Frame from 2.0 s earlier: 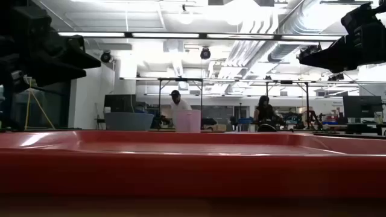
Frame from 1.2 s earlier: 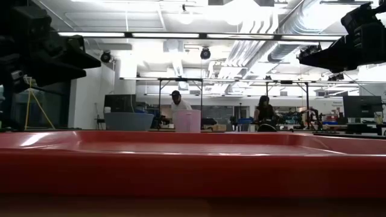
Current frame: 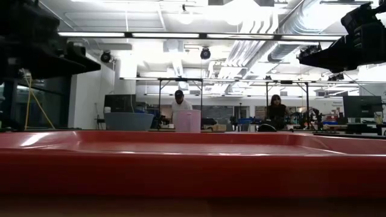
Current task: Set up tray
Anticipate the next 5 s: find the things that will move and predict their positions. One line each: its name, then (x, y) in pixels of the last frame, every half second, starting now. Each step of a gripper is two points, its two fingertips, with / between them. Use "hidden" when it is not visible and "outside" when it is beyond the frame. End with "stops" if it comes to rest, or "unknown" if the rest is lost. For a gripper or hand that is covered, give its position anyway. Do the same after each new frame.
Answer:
robot's left gripper: (100, 69)/(83, 70) (102, 73)/(89, 66) (103, 76)/(94, 63) (106, 76)/(102, 65) (106, 76)/(101, 65) (106, 75)/(101, 66) stops
robot's right gripper: (301, 63)/(301, 63) (301, 63)/(301, 63) (301, 60)/(301, 60) (301, 46)/(301, 46) (300, 37)/(300, 37) (300, 33)/(300, 34) (299, 48)/(299, 48) (264, 46)/(269, 49) (204, 82)/(218, 87) (175, 107)/(192, 106) (178, 113)/(194, 117)

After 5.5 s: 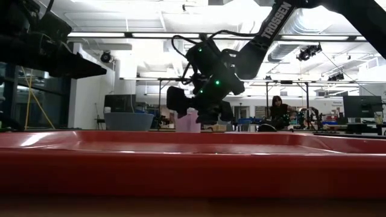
pink mug: (188, 122) (188, 122) (188, 122) (188, 122) (194, 122) (201, 112) (223, 91) (244, 69) (265, 48) (247, 89) (236, 114)
robot's right gripper: (178, 117)/(194, 121) (176, 117)/(191, 122) (180, 118)/(189, 121) (183, 119)/(186, 120) (183, 119)/(184, 120) (177, 107)/(177, 107) (155, 71)/(155, 71) (164, 23)/(164, 23) (229, 38)/(229, 38) (198, 90)/(198, 90) (200, 113)/(200, 113)

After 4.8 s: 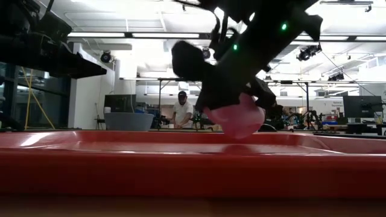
pink mug: (235, 113) (238, 117) (250, 118) (250, 118) (249, 117) (247, 115) (245, 113) (269, 116) stops
robot's right gripper: (197, 109)/(197, 109) (199, 112)/(199, 112) (208, 119)/(208, 119) (206, 120)/(208, 120) (199, 118)/(209, 121) (193, 103)/(209, 109) (202, 83)/(217, 93) (208, 38)/(220, 50) (254, 57)/(266, 67) (275, 66)/(286, 75) (271, 88)/(280, 95)

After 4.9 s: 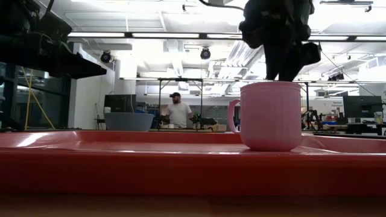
pink mug: (269, 116) (268, 116) (262, 115) (257, 113) (260, 115) (261, 118) (261, 118) (262, 118) (265, 119) (268, 119) (270, 119)
robot's right gripper: (271, 82)/(280, 90) (262, 96)/(271, 100) (265, 96)/(268, 98) (266, 98)/(266, 98) (267, 97)/(267, 97) (274, 90)/(275, 90) (269, 89)/(277, 92) (260, 98)/(271, 102) (266, 107)/(271, 108) (279, 108)/(279, 108) (282, 107)/(282, 107)

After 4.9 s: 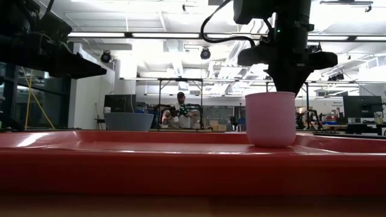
robot's right gripper: (285, 107)/(285, 107) (285, 108)/(285, 108) (290, 107)/(290, 107) (282, 102)/(292, 101) (280, 62)/(295, 65) (313, 45)/(329, 47) (294, 92)/(307, 102) (294, 115)/(307, 124) (302, 129)/(317, 137) (293, 137)/(308, 144) (284, 139)/(297, 146)

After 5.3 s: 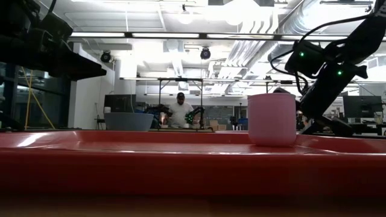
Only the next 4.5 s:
salmon pink plate: (253, 134) (252, 134) (251, 131) (251, 124) (248, 100) (234, 47) (230, 10) (224, 1) (214, 29) (204, 66)
robot's right gripper: (285, 139)/(294, 144) (290, 141)/(290, 141) (288, 137)/(288, 137) (285, 118)/(285, 118) (279, 91)/(279, 91) (265, 47)/(265, 47) (260, 25)/(260, 25) outside (300, 5)/(300, 5) (273, 62)/(273, 62)

